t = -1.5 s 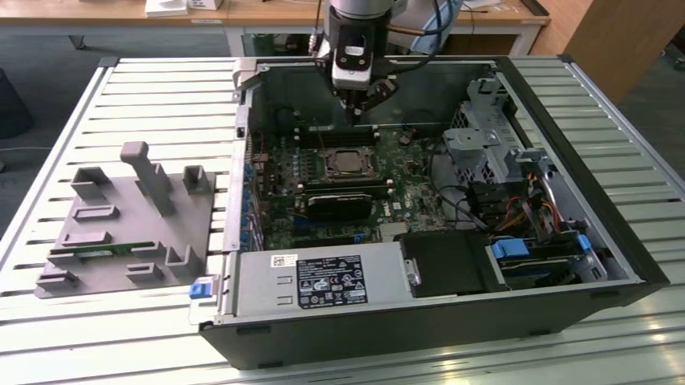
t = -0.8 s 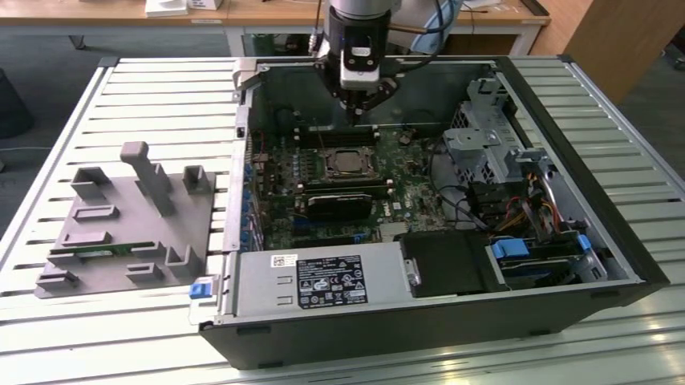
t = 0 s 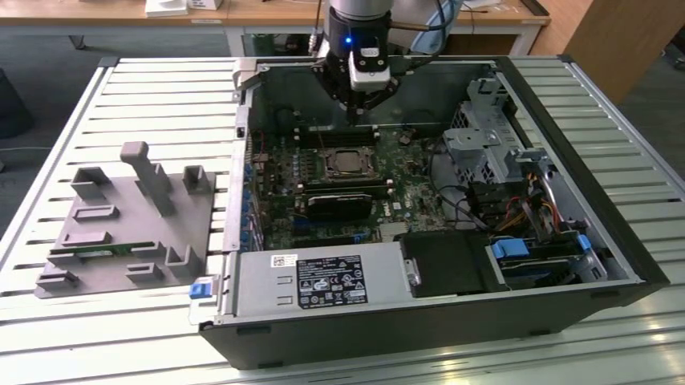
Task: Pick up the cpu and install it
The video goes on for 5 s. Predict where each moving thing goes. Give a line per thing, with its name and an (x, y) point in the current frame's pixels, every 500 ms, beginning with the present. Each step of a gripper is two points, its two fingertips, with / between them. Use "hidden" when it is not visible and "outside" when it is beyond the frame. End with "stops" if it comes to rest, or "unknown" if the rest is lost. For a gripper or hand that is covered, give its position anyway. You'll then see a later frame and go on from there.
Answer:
gripper: (352, 129)/(351, 129) (352, 129)/(351, 129) (352, 129)/(351, 129) (351, 129)/(351, 129) (351, 130)/(351, 130) (351, 131)/(350, 131) (347, 133)/(347, 133) (341, 134)/(341, 134) (340, 137)/(339, 137) (335, 139)/(335, 139) (328, 140)/(328, 140)

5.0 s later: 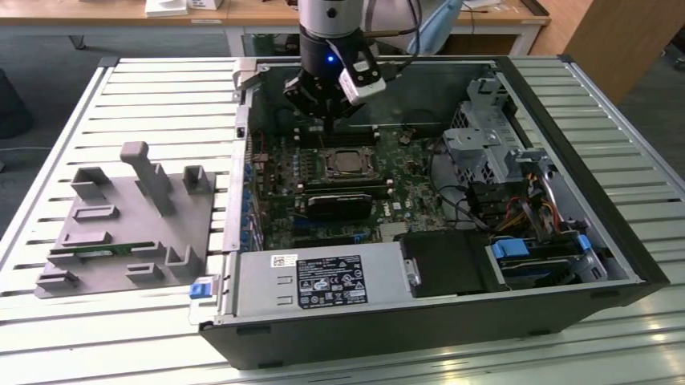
gripper: (328, 140)/(328, 140) (325, 141)/(324, 141) (320, 142)/(320, 142) (315, 143)/(315, 143) (314, 144)/(313, 144) (312, 143)/(312, 143) (310, 139)/(310, 139) (310, 136)/(309, 136) (309, 133)/(309, 133) (310, 132)/(309, 132) (315, 132)/(315, 132)

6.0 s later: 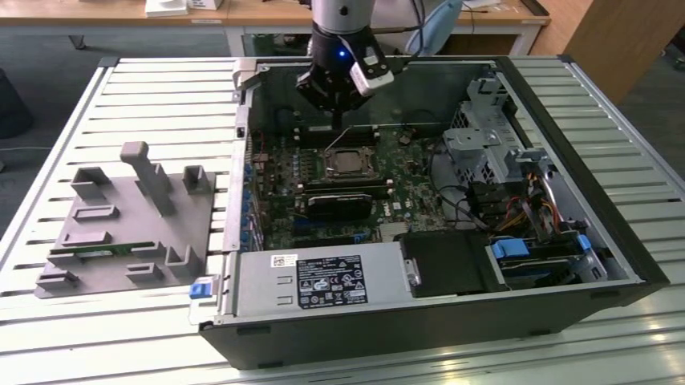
gripper: (335, 132)/(335, 132) (336, 131)/(335, 131) (336, 130)/(336, 130) (338, 132)/(337, 132) (341, 133)/(341, 133) (345, 135)/(344, 135) (347, 136)/(347, 136) (349, 138)/(349, 138) (351, 141)/(351, 141) stops

